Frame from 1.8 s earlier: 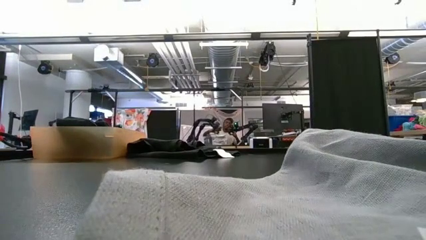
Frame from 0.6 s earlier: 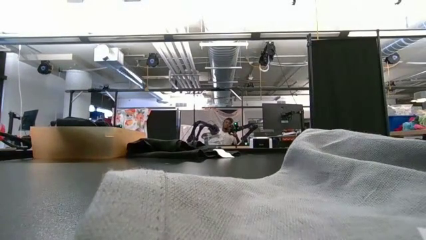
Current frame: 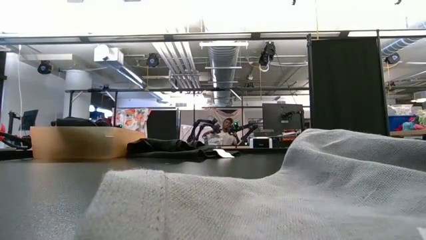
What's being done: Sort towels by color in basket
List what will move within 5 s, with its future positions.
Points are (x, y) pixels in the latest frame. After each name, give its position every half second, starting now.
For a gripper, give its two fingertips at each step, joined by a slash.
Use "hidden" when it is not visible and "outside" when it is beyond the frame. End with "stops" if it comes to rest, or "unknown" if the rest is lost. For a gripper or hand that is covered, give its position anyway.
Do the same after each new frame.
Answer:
left gripper: outside outside outside outside outside outside outside (165, 4)/(169, 1) (124, 11)/(128, 8) (148, 57)/(153, 53) (172, 103)/(178, 98)
right gripper: outside outside outside outside outside outside outside outside (353, 20)/(359, 23) (331, 21)/(338, 23) (309, 22)/(317, 23)

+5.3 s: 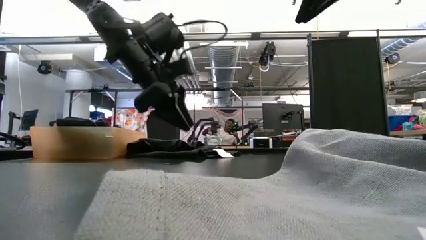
navy blue cloth: hidden hidden hidden hidden hidden hidden (66, 82) (132, 62) (118, 56) (129, 52) (147, 56)
left gripper: (187, 131)/(193, 125) (176, 152)/(184, 147) (77, 130)/(97, 134) outside outside outside outside outside outside outside outside
right gripper: (296, 22)/(304, 23) (295, 22)/(304, 23) (295, 23)/(305, 23) (295, 26)/(304, 25) (294, 28)/(304, 27) (294, 29)/(304, 28) (293, 29)/(303, 29) (286, 25)/(296, 25) (258, 8)/(265, 11) (236, 2)/(238, 6) (178, 7)/(181, 15)

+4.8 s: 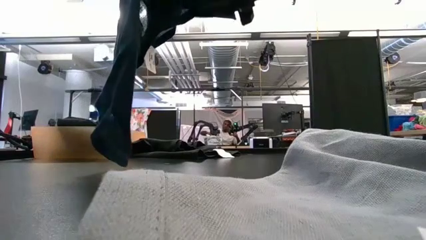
navy blue cloth: (136, 53) (163, 60) (223, 47) (260, 48) (248, 43) (236, 39) (248, 46) (224, 52) (189, 57) (166, 64) (155, 70)

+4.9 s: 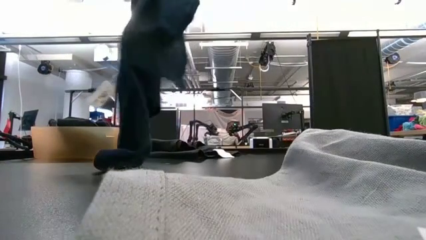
navy blue cloth: (148, 70) (181, 72) (177, 86) (175, 96) (184, 94) (194, 91) (210, 92) (236, 96) (254, 95) (245, 73) (236, 50)
left gripper: outside outside outside outside outside outside (198, 37)/(201, 21) (220, 38)/(223, 27) (236, 35)/(238, 29) (225, 19)/(227, 15) (214, 4)/(216, 1)
right gripper: outside outside outside (192, 2)/(193, 7) (204, 1)/(205, 6) (216, 1)/(217, 5) (224, 1)/(224, 5) (225, 1)/(226, 5) (228, 1)/(229, 5) (236, 1)/(236, 4) (244, 0)/(244, 3)

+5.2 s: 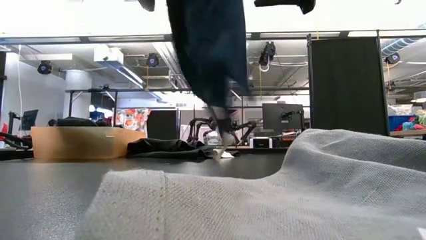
navy blue cloth: (209, 43) (166, 47) (132, 45) (120, 66) (109, 86) (111, 95) (111, 102) (106, 109) (104, 114) (102, 119) (100, 122)
left gripper: outside outside outside outside (109, 65)/(112, 65) (116, 70)/(119, 69) (118, 77)/(121, 76) (113, 88)/(116, 86) (110, 102)/(114, 101) (107, 116)/(111, 116) (106, 125)/(114, 124)
right gripper: (254, 0)/(255, 5) (254, 0)/(258, 11) (252, 1)/(257, 13) (252, 3)/(257, 14) (252, 4)/(258, 15) (253, 7)/(258, 18) (254, 11)/(260, 22) (255, 14)/(260, 24) stops

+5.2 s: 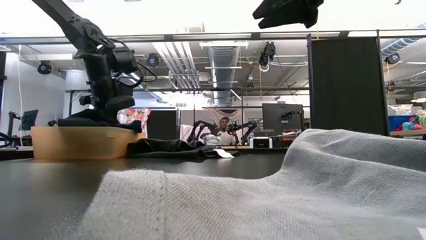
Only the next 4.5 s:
left gripper: (106, 127)/(116, 125) (106, 113)/(115, 112) (104, 93)/(107, 91) (104, 115)/(108, 114) (109, 124)/(113, 123) (109, 125)/(113, 125) (107, 132)/(111, 131) (105, 138)/(109, 137) (101, 143)/(105, 143) (104, 131)/(108, 131)
right gripper: (253, 16)/(259, 26) (253, 16)/(259, 26) (255, 21)/(260, 30) stops

